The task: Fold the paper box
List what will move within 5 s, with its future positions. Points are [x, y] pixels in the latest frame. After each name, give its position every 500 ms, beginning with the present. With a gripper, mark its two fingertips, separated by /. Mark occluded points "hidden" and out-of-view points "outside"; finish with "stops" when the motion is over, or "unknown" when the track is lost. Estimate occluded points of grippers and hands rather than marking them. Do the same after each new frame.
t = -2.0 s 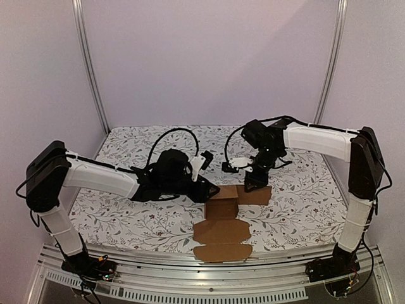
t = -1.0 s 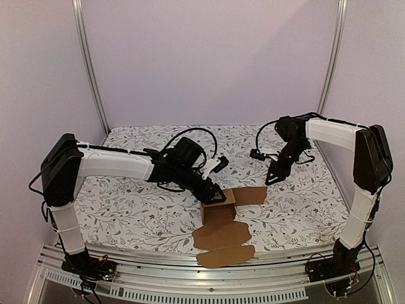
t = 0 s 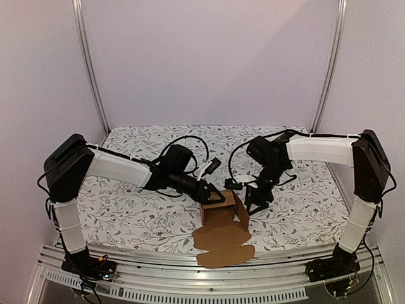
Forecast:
brown cardboard box: [223, 229] [216, 230] [211, 234] [202, 236] [193, 239] [189, 238] [189, 237] [199, 231] [209, 222] [212, 217] [212, 218]
robot's left gripper: [217, 196]/[224, 200] [215, 195]/[221, 197] [213, 198]/[217, 199] [208, 197]/[213, 199] [203, 191]/[209, 193] [186, 182]/[196, 186] [185, 228]/[190, 235] [192, 242]/[195, 245] [214, 224]/[217, 227] [218, 214]/[222, 219] [196, 160]/[209, 169]
robot's right gripper: [247, 214]/[246, 205] [234, 210]/[235, 199] [237, 216]/[238, 204] [229, 233]/[228, 213] [222, 227]/[227, 206] [221, 215]/[227, 194] [245, 188]/[255, 169] [251, 182]/[260, 163] [264, 159]/[275, 150] [265, 161]/[274, 154] [262, 180]/[268, 169]

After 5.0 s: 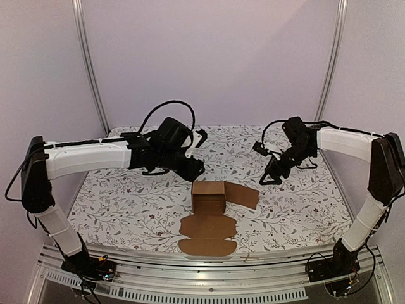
brown cardboard box: [212, 218] [207, 221] [202, 224] [199, 227] [207, 227] [221, 223] [225, 221] [216, 219] [211, 222] [207, 226] [206, 227]
robot's left gripper: [191, 163]/[205, 172] [198, 180]/[209, 189] [202, 182]/[212, 189] [185, 190]/[195, 200] [185, 240]/[185, 240] [210, 233]/[210, 233] [221, 230]/[221, 230] [220, 233]/[220, 233] [227, 224]/[230, 228] [177, 180]/[192, 191] [182, 192]/[195, 205]
robot's right gripper: [261, 183]/[266, 171] [252, 202]/[254, 187] [237, 214]/[239, 197] [239, 212]/[243, 195] [240, 211]/[244, 194] [250, 218]/[253, 201] [242, 206]/[249, 189] [225, 199]/[231, 185] [220, 198]/[225, 183] [221, 200]/[225, 185] [222, 203]/[225, 188]

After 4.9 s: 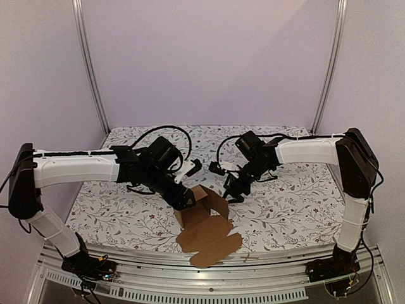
brown cardboard box: [206, 227] [205, 228] [204, 228] [207, 229] [209, 228] [210, 226] [216, 223] [228, 217] [243, 213] [250, 217] [248, 217]
robot's left gripper: [182, 193]/[195, 205] [178, 187]/[193, 206] [178, 197]/[189, 210] [182, 200]/[191, 210] [183, 199]/[192, 208] [181, 198]/[190, 206] [182, 198]/[191, 205] [183, 194]/[199, 201] [168, 184]/[188, 191] [165, 187]/[185, 194] [165, 188]/[185, 195]
robot's right gripper: [222, 203]/[225, 188] [222, 204]/[225, 189] [222, 205]/[225, 190] [220, 209]/[222, 195] [212, 206]/[216, 192] [207, 203]/[212, 189] [199, 205]/[201, 199] [204, 193]/[206, 191] [234, 200]/[235, 197] [243, 216]/[244, 210] [238, 212]/[239, 205]

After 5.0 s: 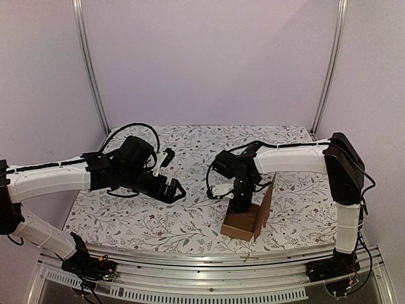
brown cardboard box: [248, 217] [245, 217] [257, 215] [260, 211] [261, 209] [261, 208] [261, 208] [265, 203] [267, 201] stops
robot's left gripper: [165, 188]/[186, 195] [165, 189]/[186, 196] [165, 189]/[185, 196] [166, 189]/[186, 197] [165, 175]/[188, 183] [155, 167]/[179, 173] [159, 154]/[182, 160] [156, 154]/[178, 160] [151, 152]/[174, 157] [139, 138]/[164, 141] [149, 138]/[174, 142]
robot's right gripper: [238, 212]/[239, 205] [242, 210]/[243, 202] [247, 209]/[248, 204] [247, 204]/[248, 198] [248, 204]/[249, 191] [250, 202]/[250, 187] [254, 206]/[254, 195] [254, 201]/[254, 194] [256, 200]/[255, 188] [265, 143]/[278, 113] [288, 128]/[309, 106]

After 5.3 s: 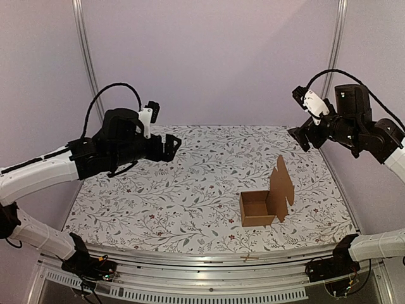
brown cardboard box: [268, 200] [268, 200] [269, 200] [262, 198] [244, 194] [232, 196] [230, 203] [225, 208] [226, 213] [229, 219] [230, 220]
robot's left gripper: [156, 138]/[181, 142] [149, 147]/[176, 153] [154, 166]/[176, 171] [158, 168]/[178, 174] [195, 162]/[212, 177] [210, 163]/[221, 176] [213, 171]/[217, 175] [226, 168]/[232, 173] [193, 162]/[201, 165] [212, 179]/[217, 183] [213, 186]/[217, 190]
robot's right gripper: [289, 131]/[311, 110] [305, 135]/[327, 117] [282, 176]/[293, 164] [279, 175]/[279, 175] [260, 174]/[260, 174] [251, 173]/[251, 172] [246, 180]/[246, 180] [242, 185]/[243, 185] [245, 188]/[245, 188] [245, 193]/[245, 193] [246, 194]/[246, 193]

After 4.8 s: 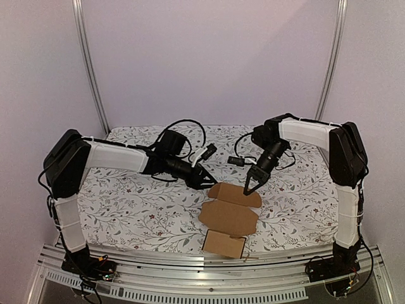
brown cardboard box: [230, 219] [231, 221] [230, 220] [229, 219] [228, 219] [231, 221] [231, 223] [231, 226] [230, 229] [230, 222] [230, 220]
robot's left gripper: [214, 182]/[218, 186] [212, 191]/[215, 195] [217, 189]/[219, 192] [216, 187]/[220, 192] [203, 184]/[209, 187] [214, 188]/[218, 192] [222, 193]/[224, 195] [228, 196]/[228, 196] [222, 204]/[222, 204] [221, 194]/[221, 194] [221, 192]/[221, 192]
robot's right gripper: [246, 194]/[246, 193] [246, 195]/[246, 194] [246, 194]/[246, 194] [247, 195]/[247, 195] [246, 195]/[246, 195] [246, 195]/[246, 195] [247, 196]/[247, 196] [247, 196]/[247, 196] [258, 184]/[259, 183] [251, 197]/[252, 197] [246, 194]/[246, 194]

